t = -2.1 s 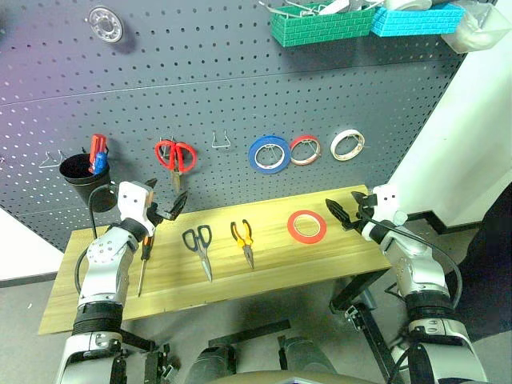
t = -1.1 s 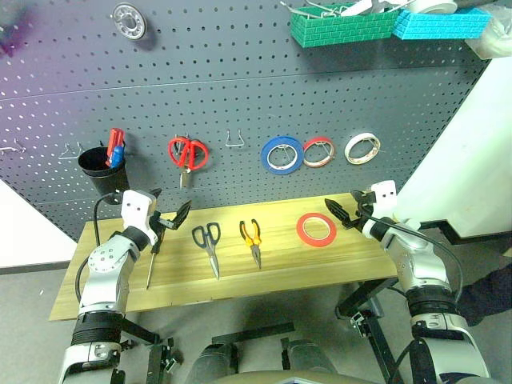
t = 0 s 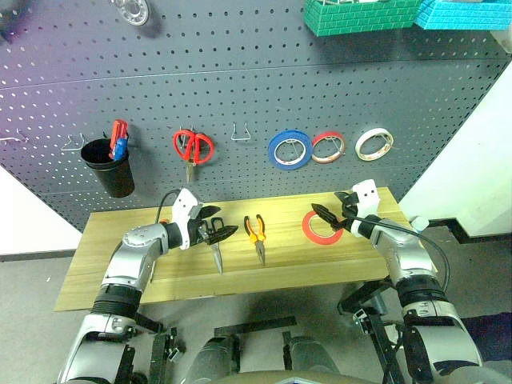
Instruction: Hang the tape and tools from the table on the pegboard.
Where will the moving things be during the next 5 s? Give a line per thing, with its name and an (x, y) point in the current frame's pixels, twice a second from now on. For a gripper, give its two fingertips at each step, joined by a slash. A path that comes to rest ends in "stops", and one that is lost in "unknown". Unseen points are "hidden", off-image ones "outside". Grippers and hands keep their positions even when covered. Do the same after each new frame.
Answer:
red tape roll: (322, 227) (322, 225) (323, 222) (326, 218) (328, 214) (329, 212) (329, 211) (329, 211) (329, 212) (332, 207) (343, 193)
orange-handled pliers: (257, 238) (256, 237) (258, 234) (259, 230) (259, 226) stops
black-handled scissors: (214, 242) (214, 241) (214, 238) (215, 234) (215, 230) stops
left gripper: (220, 209)/(238, 227) (230, 211)/(246, 234) (230, 210)/(246, 233) (229, 207)/(247, 231) (229, 204)/(247, 229) (230, 207)/(247, 232) (232, 209)/(249, 236) (232, 208)/(249, 235) (233, 207)/(249, 233) (236, 201)/(253, 227) (242, 191)/(259, 217)
right gripper: (311, 204)/(334, 193) (307, 218)/(327, 204) (302, 227)/(321, 210) (306, 231)/(323, 213) (310, 235)/(325, 217) (309, 236)/(324, 218) (310, 233)/(323, 218) (314, 231)/(322, 219) (316, 227)/(322, 221) (321, 222)/(325, 218) (328, 209)/(333, 205)

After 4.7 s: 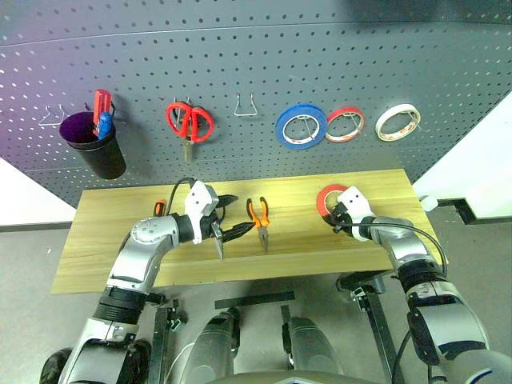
red tape roll: (336, 202) (348, 188) (361, 176) (373, 168) (369, 159) (355, 147) (348, 143) (343, 142) (338, 140) (334, 138) (330, 136)
left gripper: (238, 198)/(255, 224) (244, 187)/(262, 213) (249, 179)/(267, 205) (252, 176)/(269, 202) (252, 173)/(271, 199) (250, 168)/(271, 194) (243, 158)/(265, 183) (243, 153)/(265, 178) stops
right gripper: (324, 218)/(328, 214) (331, 203)/(337, 199) (340, 190)/(347, 186) (350, 178)/(358, 175) (346, 169)/(354, 166) (333, 160)/(341, 157) (325, 156)/(334, 152) (321, 155)/(330, 151) (315, 154)/(327, 149) (310, 154)/(328, 146) (304, 154)/(329, 142)

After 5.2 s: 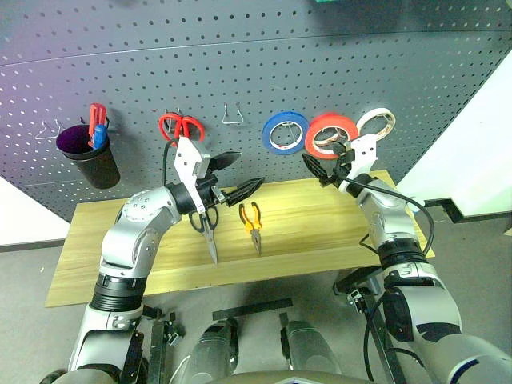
red tape roll: (331, 136) (335, 139) (338, 138) (350, 140) (354, 135) (358, 130) (362, 126) (364, 122) stops
orange-handled pliers: (252, 226) (256, 226) (257, 226) (263, 226) (263, 223) (263, 220) (263, 217) (263, 215) stops
black-handled scissors: (207, 231) (211, 230) (213, 230) (218, 229) (217, 225) (216, 221) (215, 218) (215, 216) stops
left gripper: (241, 153)/(264, 178) (239, 156)/(263, 181) (229, 166)/(253, 189) (213, 178)/(238, 199) (206, 188)/(233, 209) (200, 198)/(227, 219) (198, 201)/(225, 222) stops
right gripper: (302, 154)/(329, 142) (305, 162)/(330, 149) (278, 174)/(303, 161) (262, 182)/(286, 167) (259, 200)/(282, 187) (256, 218)/(277, 207) (254, 228)/(273, 217) (252, 227)/(268, 215) (250, 221)/(262, 212) (256, 225)/(263, 219) (257, 230)/(264, 217)

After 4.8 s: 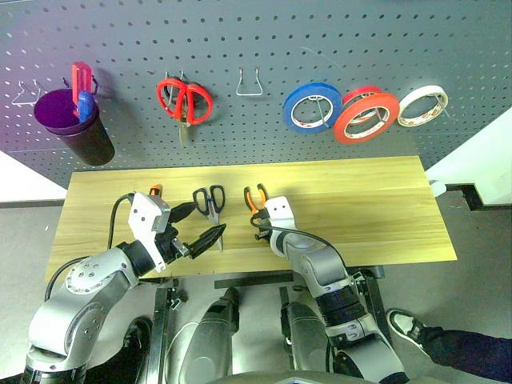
red tape roll: (366, 118) (367, 118) (367, 118) (366, 118) (366, 118) (367, 118) (368, 118) (365, 118) (361, 119) (356, 119) (351, 123)
orange-handled pliers: (260, 213) (265, 213) (264, 212) (263, 211) (262, 211) (262, 211) (267, 211) (273, 201) (279, 187) (286, 173) (285, 160)
left gripper: (197, 204)/(226, 225) (198, 204)/(227, 225) (198, 203)/(227, 225) (197, 204)/(226, 225) (197, 205)/(227, 226) (198, 205)/(227, 226) (198, 201)/(227, 222) (201, 193)/(228, 214) (201, 178)/(229, 199) (202, 164)/(230, 185) (200, 158)/(228, 178)
right gripper: (256, 234)/(263, 216) (258, 224)/(266, 218) (254, 214)/(267, 206) (252, 207)/(266, 200) (253, 209)/(265, 202) (255, 212)/(264, 206) (259, 212)/(269, 208) (263, 201)/(275, 198) (270, 186)/(281, 184) (276, 172)/(287, 170) (275, 159)/(286, 159)

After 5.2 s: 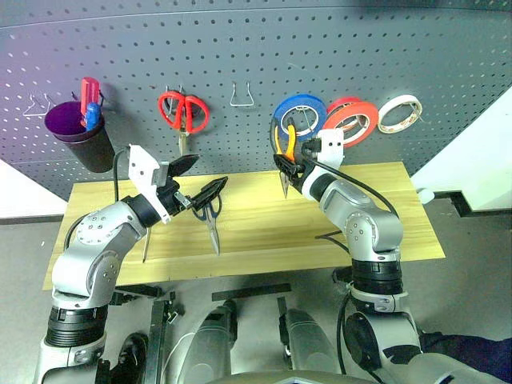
red tape roll: (350, 125) (345, 131) (342, 135) (342, 136) (350, 138) (354, 138) (355, 138) (354, 138) (353, 136) (351, 133) (355, 128)
orange-handled pliers: (284, 155) (277, 135) (270, 112) (259, 90) (252, 74) (226, 102) (251, 223) (254, 229) (254, 229) (252, 228) (252, 224)
left gripper: (199, 156)/(228, 177) (198, 152)/(227, 173) (191, 146)/(221, 167) (184, 145)/(216, 165) (177, 146)/(210, 166) (176, 150)/(209, 170) (177, 154)/(210, 173) (180, 155)/(212, 174) (182, 158)/(214, 177) (188, 160)/(218, 179) (187, 169)/(216, 187)
right gripper: (274, 155)/(285, 154) (266, 137)/(277, 136) (259, 115)/(270, 115) (247, 93)/(258, 93) (239, 78)/(250, 78) (241, 57)/(248, 57) (245, 60)/(252, 60) (254, 74)/(261, 74) (268, 103)/(275, 102) (259, 144)/(268, 142) (255, 165)/(268, 158)

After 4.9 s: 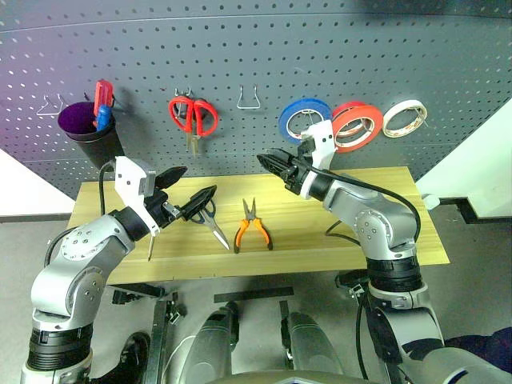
left gripper: (187, 168)/(217, 186) (186, 174)/(215, 191) (182, 178)/(211, 196) stops
right gripper: (257, 155)/(267, 150) (249, 204)/(270, 186) (253, 230)/(266, 216) (264, 235)/(269, 227) (249, 252)/(261, 238) (258, 252)/(264, 244) (269, 224)/(273, 219) (262, 205)/(266, 200) (252, 206)/(257, 201) (255, 235)/(260, 229) (262, 258)/(266, 253)

